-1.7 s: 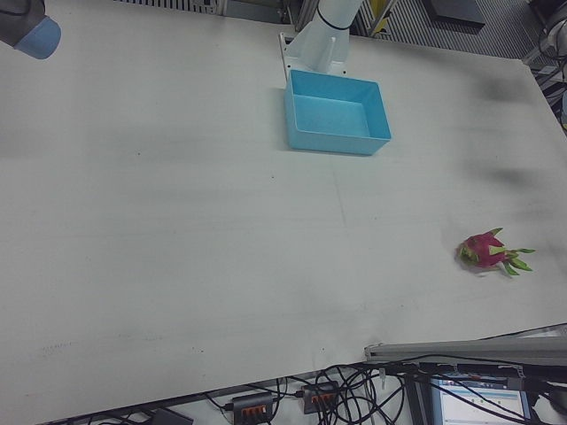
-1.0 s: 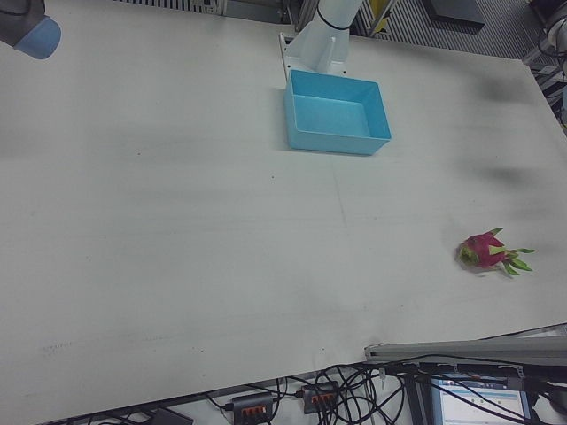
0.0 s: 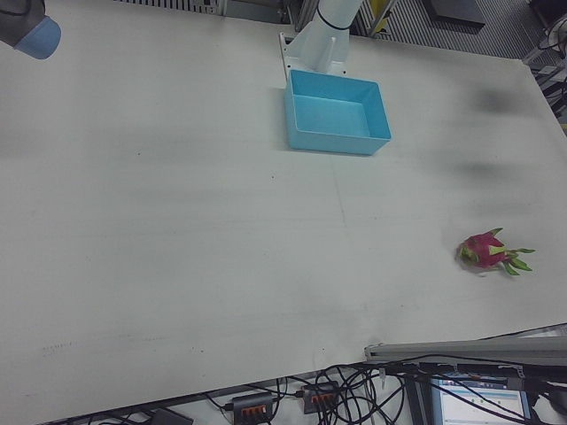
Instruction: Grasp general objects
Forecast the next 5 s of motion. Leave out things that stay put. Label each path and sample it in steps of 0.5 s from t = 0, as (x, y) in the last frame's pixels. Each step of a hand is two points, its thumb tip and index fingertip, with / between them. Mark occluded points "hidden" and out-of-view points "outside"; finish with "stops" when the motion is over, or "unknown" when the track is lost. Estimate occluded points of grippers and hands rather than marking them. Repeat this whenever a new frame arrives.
white five-fingered robot hand: outside outside (540, 175)/(564, 239) (519, 186)/(551, 252) (497, 197)/(539, 264) (484, 207)/(529, 273) (478, 215)/(519, 281) (472, 221)/(509, 284) (467, 221)/(498, 282) (469, 224)/(496, 281) (475, 227)/(497, 279)

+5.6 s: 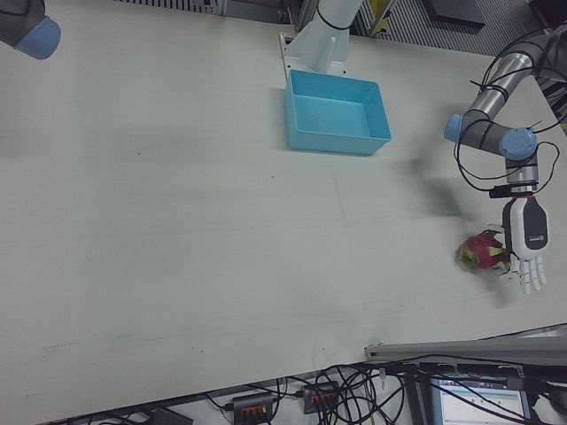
pink dragon fruit: (488, 252) (489, 255) (490, 257) (495, 256) (509, 245) (531, 219) (508, 193) (466, 165) (395, 132) (348, 110) (334, 101)
white five-fingered robot hand: (482, 232)/(500, 277) (482, 234)/(500, 276) (481, 236)/(500, 274) (485, 235)/(506, 271) (498, 223)/(522, 261) (519, 195)/(544, 239) (499, 166)/(518, 216) (463, 138)/(471, 189) (402, 111)/(392, 154) (360, 93)/(340, 130) (345, 87)/(325, 119)

